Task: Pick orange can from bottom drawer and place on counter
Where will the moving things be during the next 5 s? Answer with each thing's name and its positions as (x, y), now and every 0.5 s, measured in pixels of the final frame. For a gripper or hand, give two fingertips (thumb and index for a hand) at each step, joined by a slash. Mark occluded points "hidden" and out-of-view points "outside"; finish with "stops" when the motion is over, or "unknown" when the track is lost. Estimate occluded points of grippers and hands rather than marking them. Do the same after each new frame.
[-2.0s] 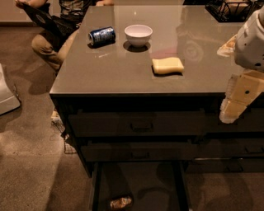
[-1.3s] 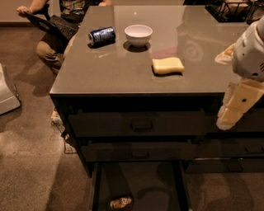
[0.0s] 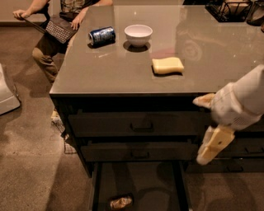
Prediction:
robot gripper: (193, 101)/(200, 162) (180, 122)/(187, 178) (172, 131)/(179, 186) (164, 142)/(171, 194) (155, 154)/(162, 201) (145, 167)/(153, 209) (141, 172)/(150, 209) (134, 176)/(143, 209) (127, 181)/(136, 209) stops

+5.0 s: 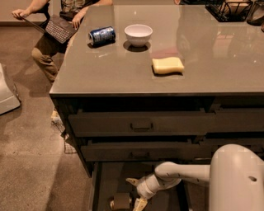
orange can: (121, 203) (121, 203) (121, 203) (121, 203) (121, 203) (123, 201) (127, 197) (132, 190) (141, 185) (155, 178) (174, 164)
black laptop: (50, 29) (50, 29) (50, 29) (52, 25) (54, 21) (55, 18) stops
robot gripper: (126, 179)/(135, 209) (123, 181)/(131, 209) (118, 184)/(127, 209) (117, 188)/(125, 209) (117, 192)/(122, 209) (118, 193)/(122, 209) (122, 189)/(127, 206) (127, 181)/(132, 200) (136, 176)/(141, 196) (150, 167)/(156, 189) (168, 153)/(174, 175)
human hand on the left: (22, 16)/(19, 19) (22, 16)/(19, 19) (21, 16)/(18, 19) (25, 19)/(21, 22) (28, 22)/(25, 25) (31, 22)/(26, 25) (29, 14)/(25, 19) (29, 14)/(25, 18) (28, 16)/(24, 19) stops
human hand on the right: (73, 22)/(73, 28) (73, 22)/(73, 28) (71, 22)/(71, 28) (72, 16)/(71, 22) (72, 10)/(71, 16) (72, 7)/(71, 12) (73, 7)/(72, 13) (73, 7)/(73, 13) (75, 8)/(77, 14) (77, 11)/(79, 16) (77, 11)/(79, 17)

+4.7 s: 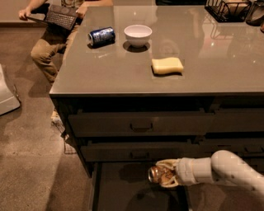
orange can: (161, 175) (180, 158) (193, 149) (207, 138) (231, 115) (237, 110) (243, 100) (250, 83) (242, 72) (230, 65) (223, 61)
robot gripper: (156, 164)/(161, 186) (175, 147)/(180, 170) (187, 137)/(192, 161) (201, 125)/(206, 151) (225, 103)/(229, 129) (230, 98)/(234, 125) (237, 87)/(240, 115) (244, 70)/(247, 98) (236, 58)/(240, 86) (223, 51)/(228, 78) (216, 49)/(220, 74)

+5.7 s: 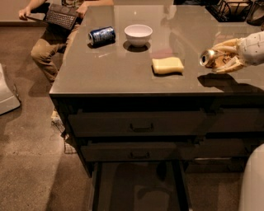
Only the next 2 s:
orange can: (218, 58) (215, 58) (213, 58) (210, 61) (207, 66)
robot gripper: (212, 48)/(214, 71) (209, 48)/(211, 72) (207, 48)/(208, 71) (204, 48)/(206, 75) (204, 44)/(207, 83)

